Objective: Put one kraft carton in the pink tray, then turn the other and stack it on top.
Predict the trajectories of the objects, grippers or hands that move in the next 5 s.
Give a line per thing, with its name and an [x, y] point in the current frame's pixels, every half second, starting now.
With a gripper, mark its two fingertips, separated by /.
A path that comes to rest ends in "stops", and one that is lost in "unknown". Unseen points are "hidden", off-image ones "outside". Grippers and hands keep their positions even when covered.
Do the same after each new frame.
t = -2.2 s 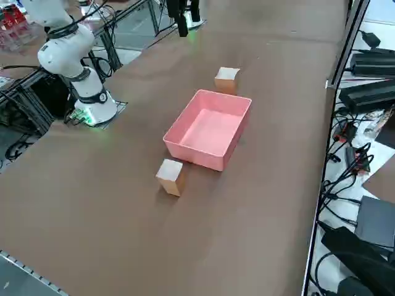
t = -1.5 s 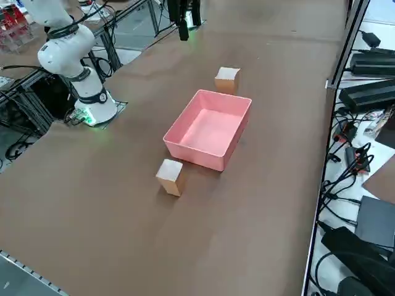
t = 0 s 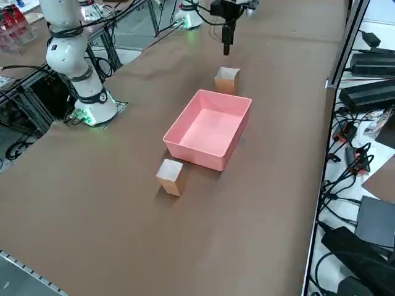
kraft carton with white interior: [227, 83] [227, 83] [227, 83] [228, 83] [229, 82] [231, 67] [230, 53] [220, 60] [212, 70] [210, 91] [209, 107]
gripper: [226, 54]/[230, 44] [230, 63]/[234, 54] [230, 71]/[233, 63] [229, 78]/[231, 75] [231, 76]/[231, 76] [237, 59]/[237, 59] [231, 36]/[231, 36] [214, 37]/[214, 37] [205, 59]/[205, 59] [201, 85]/[201, 85] [200, 102]/[200, 102]

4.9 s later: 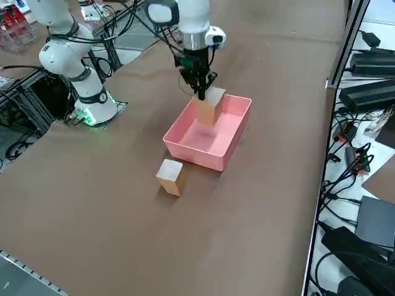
kraft carton with white interior: [209, 106] [212, 112] [214, 118] [213, 119] stops
gripper: [200, 99]/[199, 99] [203, 106]/[203, 106] [205, 112]/[204, 112] [207, 117]/[200, 116] [216, 110]/[198, 106] [212, 88]/[192, 79] [191, 99]/[180, 83] [173, 112]/[176, 92] [169, 128]/[182, 110] [167, 153]/[182, 135] [169, 166]/[184, 149]

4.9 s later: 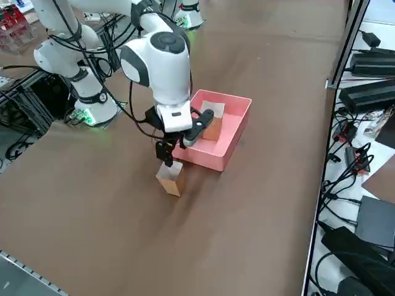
kraft carton with white interior: [171, 178] [171, 178] [171, 178] [170, 178] [170, 179] [171, 153] [173, 127] [186, 102] [203, 86] [210, 79] [211, 88]
gripper: [169, 165]/[183, 148] [171, 168]/[184, 152] [169, 170]/[181, 155] [169, 171]/[177, 162] [172, 170]/[173, 169] [170, 157]/[170, 156] [164, 120]/[164, 120] [183, 88]/[183, 88] [193, 75]/[193, 75] [201, 72]/[201, 72] [202, 87]/[201, 87]

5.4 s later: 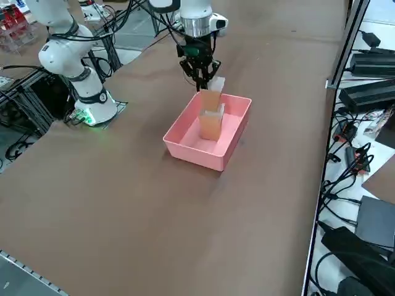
kraft carton with white interior: [212, 96] [211, 104] [211, 112] [210, 120] stops
gripper: [202, 91]/[202, 91] [203, 95]/[203, 95] [202, 99]/[201, 98] [206, 101]/[195, 100] [211, 92]/[189, 86] [205, 72]/[189, 62] [201, 49]/[196, 38] [196, 45]/[204, 32] [195, 37]/[210, 24] [193, 34]/[209, 21] [193, 34]/[209, 20]

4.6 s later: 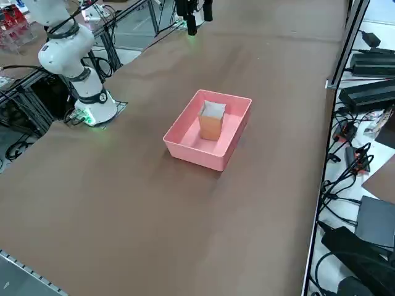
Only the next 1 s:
gripper: [192, 34]/[209, 21] [193, 34]/[207, 20] [190, 31]/[201, 17]

